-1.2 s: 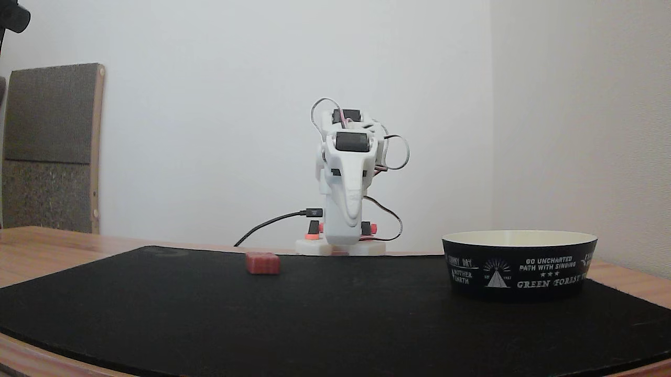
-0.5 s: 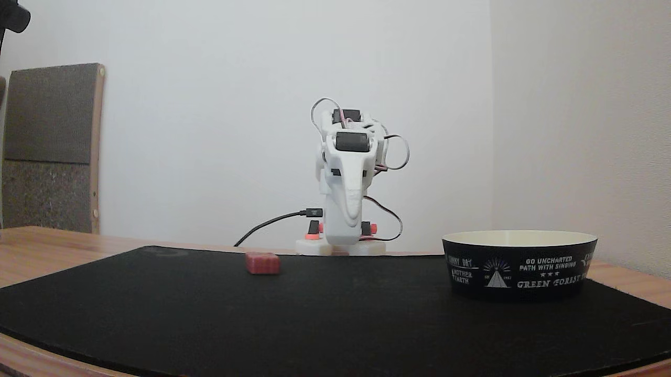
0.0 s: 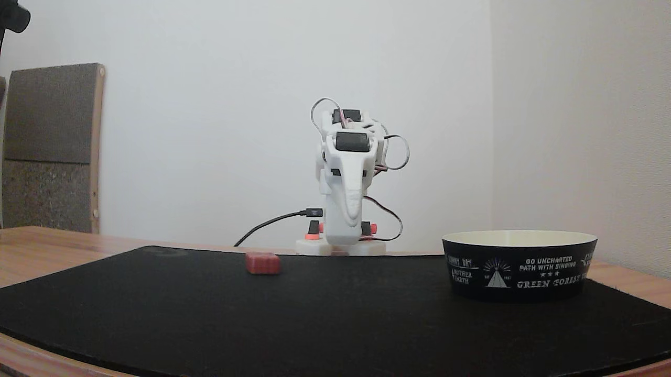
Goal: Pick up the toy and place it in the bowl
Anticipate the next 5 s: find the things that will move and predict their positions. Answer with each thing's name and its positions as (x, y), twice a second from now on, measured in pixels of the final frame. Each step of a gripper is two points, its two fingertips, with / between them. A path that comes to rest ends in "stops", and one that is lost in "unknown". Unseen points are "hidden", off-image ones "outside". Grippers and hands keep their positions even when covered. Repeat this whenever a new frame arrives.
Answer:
red toy block: (263, 264) (263, 264) (263, 264) (263, 264) (263, 264) (263, 264) (263, 264) (271, 262) (355, 171) (468, 172) hidden
white robot gripper: (353, 218)/(352, 225) (335, 187)/(343, 224) (318, 157)/(334, 223) (266, 202)/(317, 229) (231, 254)/(299, 253) (212, 256)/(285, 258) (226, 265)/(281, 262) (248, 266)/(284, 259) (351, 163)/(356, 179) (479, 156)/(460, 189) (496, 121)/(467, 173)

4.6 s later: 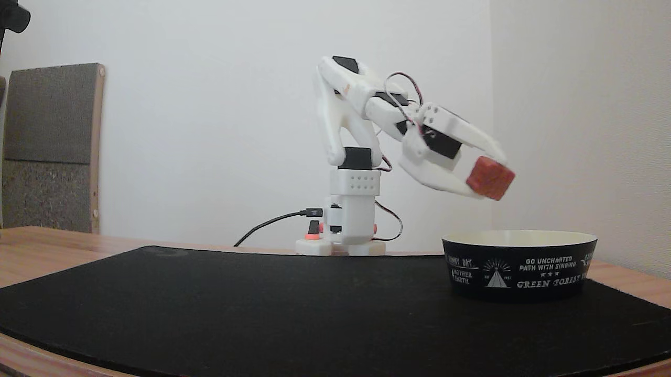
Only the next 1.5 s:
white robot gripper: (504, 161)/(481, 197) (494, 111)/(463, 168) (361, 205)/(360, 213) (361, 225)/(360, 234)

